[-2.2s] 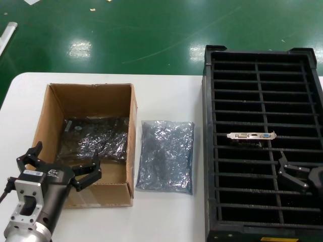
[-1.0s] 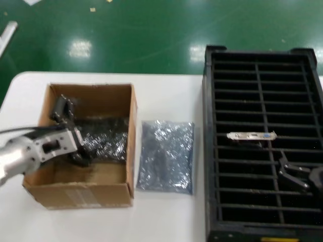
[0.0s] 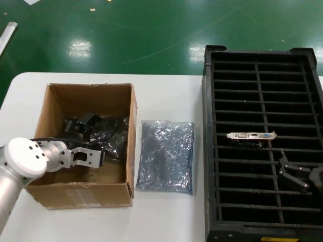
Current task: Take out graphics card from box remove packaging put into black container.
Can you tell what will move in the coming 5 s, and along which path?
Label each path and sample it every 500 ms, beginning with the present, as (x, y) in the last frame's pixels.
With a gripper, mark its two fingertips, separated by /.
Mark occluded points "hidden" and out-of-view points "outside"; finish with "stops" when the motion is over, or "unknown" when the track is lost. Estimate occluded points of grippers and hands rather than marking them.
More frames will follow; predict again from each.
graphics card: (96, 138) (96, 134) (95, 130) (93, 121) (90, 103) (92, 107) (101, 123) (110, 139) (115, 149) stops
translucent anti-static bag: (94, 139) (95, 134) (94, 130) (91, 120) (87, 101) (88, 103) (98, 121) (109, 139) (115, 149) stops
robot's left gripper: (99, 120)/(96, 154) (96, 122)/(94, 140) (93, 122)/(92, 130) (89, 116)/(89, 119) (74, 86)/(75, 88) (84, 104)/(84, 107) (105, 136)/(104, 139) (107, 140)/(107, 143) stops
robot's right gripper: (279, 154)/outside (279, 154)/outside (279, 154)/outside (279, 154)/outside (279, 154)/outside (279, 154)/outside (279, 154)/outside (275, 143)/outside (244, 114)/(297, 98) (214, 137)/(249, 112) (187, 164)/(202, 144)

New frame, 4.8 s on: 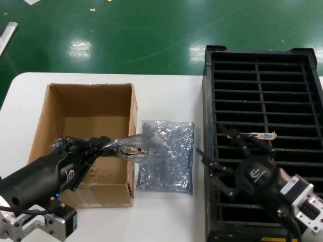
graphics card: (115, 149) (115, 149) (115, 149) (115, 149) (115, 149) (115, 149) (116, 149) (127, 150) (161, 146) (197, 138) (219, 136)
robot's right gripper: (197, 157)/(222, 132) (175, 167)/(181, 157) (161, 154)/(162, 151) (148, 160)/(149, 157) (138, 163)/(138, 158) (131, 164)/(133, 153) (126, 155)/(128, 146) (134, 160)/(136, 153) (166, 155)/(167, 147) (220, 145)/(223, 137) (231, 138)/(234, 131)

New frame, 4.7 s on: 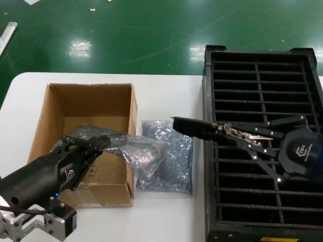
graphics card: (213, 133) (222, 137) (232, 142) (242, 149) (254, 164) (262, 179) (264, 187) (268, 188) (266, 187) (260, 184) (254, 181)
robot's right gripper: (231, 139)/(233, 131) (231, 138)/(234, 131) (241, 138)/(243, 131) (252, 147)/(253, 140) (270, 156)/(270, 149) (268, 179)/(267, 172) (270, 186)/(270, 179) (274, 184)/(273, 177) (269, 185)/(269, 178) (257, 186)/(256, 179) (250, 188)/(249, 181)

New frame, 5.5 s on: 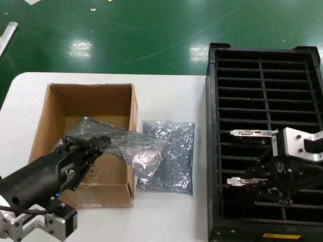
graphics card: (251, 187) (258, 191) (253, 192) (254, 192) (256, 194) stops
translucent anti-static bag: (118, 147) (118, 147) (118, 147) (118, 147) (122, 144) (140, 131) (158, 118) (173, 110) (175, 126) (163, 143) (171, 156)
robot's left gripper: (107, 140)/(107, 143) (107, 140)/(107, 143) (107, 140)/(107, 143) (107, 140)/(107, 143) (107, 140)/(107, 143) (107, 140)/(107, 143) (131, 113)/(132, 116) (157, 114)/(159, 116) (163, 129)/(166, 130) (137, 102)/(152, 108) (54, 54)/(88, 82)
robot's right gripper: (246, 192)/(245, 185) (253, 195)/(253, 189) (246, 198)/(246, 192) (250, 201)/(248, 184) (254, 180)/(257, 146) (264, 130)/(293, 84) (267, 125)/(304, 75) stops

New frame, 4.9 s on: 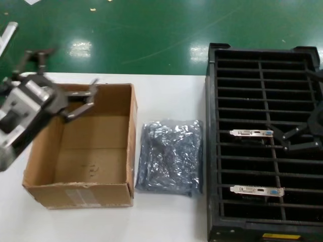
robot's left gripper: (64, 55)/(93, 79) (55, 58)/(102, 93) (56, 71)/(111, 105) (55, 89)/(111, 114) (50, 113)/(106, 128) (44, 141)/(98, 148) (43, 147)/(97, 152) stops
robot's right gripper: (267, 125)/(305, 75) (263, 125)/(305, 80) (262, 127)/(309, 90) (265, 131)/(316, 105) (271, 140)/outside (280, 152)/outside (282, 154)/outside stops

